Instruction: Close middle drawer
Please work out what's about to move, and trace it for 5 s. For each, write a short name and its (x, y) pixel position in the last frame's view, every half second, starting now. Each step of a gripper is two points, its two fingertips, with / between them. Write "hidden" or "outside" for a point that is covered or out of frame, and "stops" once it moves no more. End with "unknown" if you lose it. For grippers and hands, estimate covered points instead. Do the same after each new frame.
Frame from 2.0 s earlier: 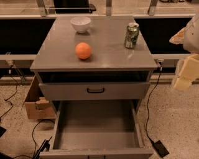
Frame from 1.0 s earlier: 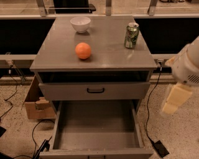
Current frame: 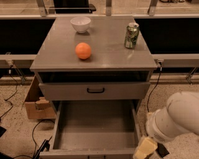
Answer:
grey drawer with black handle: (97, 132) (97, 132) (97, 132) (97, 132) (97, 132) (97, 132) (97, 132) (97, 132) (97, 129) (97, 124) (96, 117)
robot gripper: (137, 158)/(134, 155) (134, 158)/(130, 158) (132, 158)/(129, 158) (131, 158)/(127, 158) outside outside outside outside outside (109, 154)/(111, 151) (108, 141)/(109, 138)

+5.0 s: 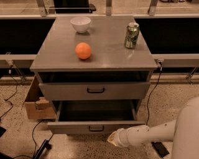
grey drawer with black handle: (96, 117) (96, 117) (96, 116) (96, 114) (96, 112) (96, 111) stops
robot gripper: (108, 141)/(109, 138) (107, 139)/(109, 136) (106, 134)/(108, 130) (107, 130)/(109, 127) (109, 125)/(110, 121) (109, 123)/(111, 120) (111, 118)/(113, 115) (108, 125)/(110, 121) (112, 138)/(112, 135) (122, 151)/(119, 148) (140, 146)/(137, 143)

